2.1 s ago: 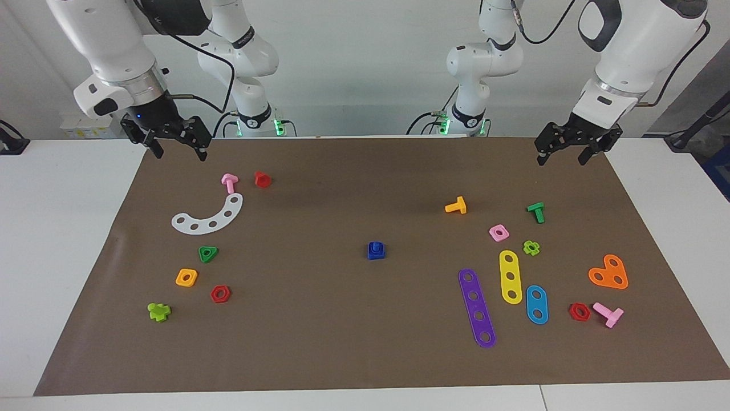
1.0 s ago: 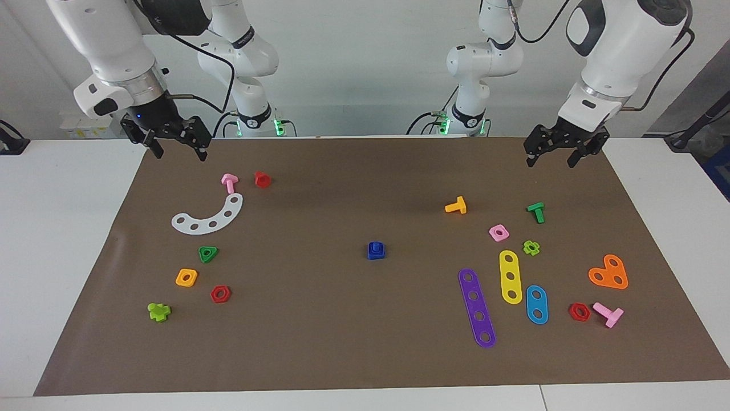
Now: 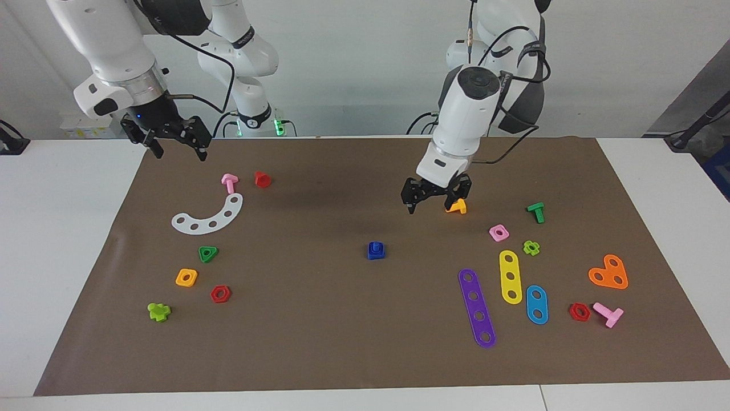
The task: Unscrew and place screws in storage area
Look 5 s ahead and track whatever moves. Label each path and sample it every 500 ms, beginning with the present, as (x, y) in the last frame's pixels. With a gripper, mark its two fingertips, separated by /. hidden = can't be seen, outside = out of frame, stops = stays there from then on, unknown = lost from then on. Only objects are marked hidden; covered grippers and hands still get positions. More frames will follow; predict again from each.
robot's left gripper: (397, 218)/(430, 214) (368, 242)/(399, 239) (366, 251)/(395, 249) (363, 252)/(390, 251) (364, 252)/(388, 251) (362, 249)/(384, 249) (364, 249)/(384, 249) (368, 250)/(384, 249) (369, 250)/(385, 249) (371, 247)/(387, 246) (378, 244)/(394, 242)

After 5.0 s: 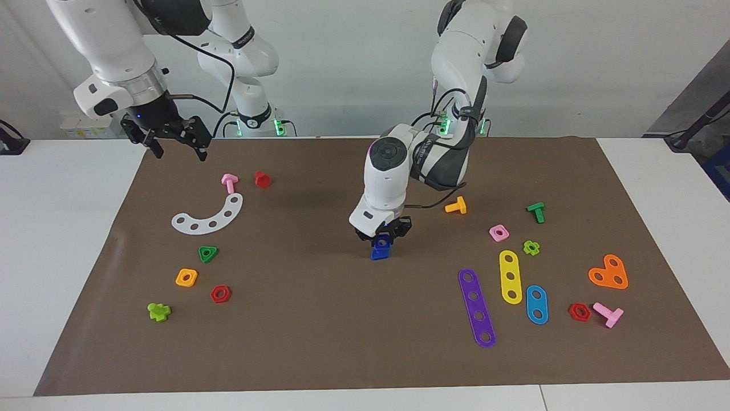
blue square nut: (382, 241) (409, 251) (470, 249) stops
robot's left gripper: (378, 244)/(394, 242) (434, 254)/(451, 254) (460, 246)/(476, 248) (453, 241)/(480, 245) (483, 236)/(517, 238) (530, 201)/(566, 201) (557, 175)/(594, 173) (562, 162)/(601, 160) stops
robot's right gripper: (162, 155)/(203, 158) (162, 155)/(203, 158) (162, 155)/(203, 158) (162, 155)/(203, 158) (162, 155)/(203, 158) (162, 155)/(203, 158) (162, 155)/(203, 158) (162, 155)/(203, 158) (162, 155)/(203, 158) (172, 164)/(213, 165) (286, 208)/(323, 210)

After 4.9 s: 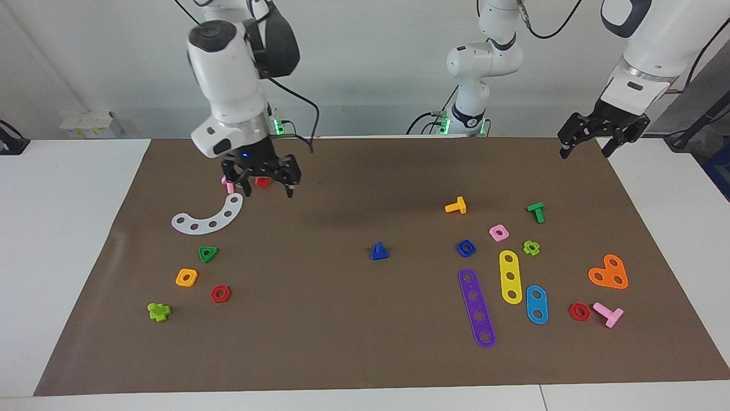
blue triangular-head screw: (379, 251) (379, 251) (379, 251) (379, 251) (379, 251) (379, 251) (379, 251) (379, 251) (378, 253) (340, 253) (270, 255)
robot's right gripper: (250, 194)/(289, 195) (340, 237)/(374, 237) (362, 250)/(392, 249) (367, 252)/(387, 251) (368, 252)/(386, 251) (372, 249)/(389, 248) (370, 253)/(386, 251) (371, 252)/(385, 251) (374, 253)/(381, 252) (352, 252)/(359, 252) (255, 251)/(262, 252)

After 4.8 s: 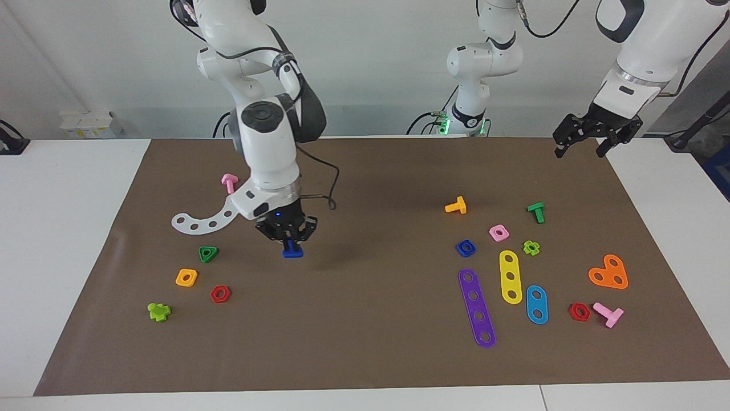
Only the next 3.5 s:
blue triangular-head screw: (292, 250) (239, 261) (238, 256) stops
robot's right gripper: (288, 248)/(295, 249) (235, 259)/(242, 260) (233, 253)/(239, 253) (216, 249)/(242, 251) (184, 199)/(221, 204) (164, 154)/(201, 160) (162, 157)/(201, 161) (157, 152)/(198, 157)

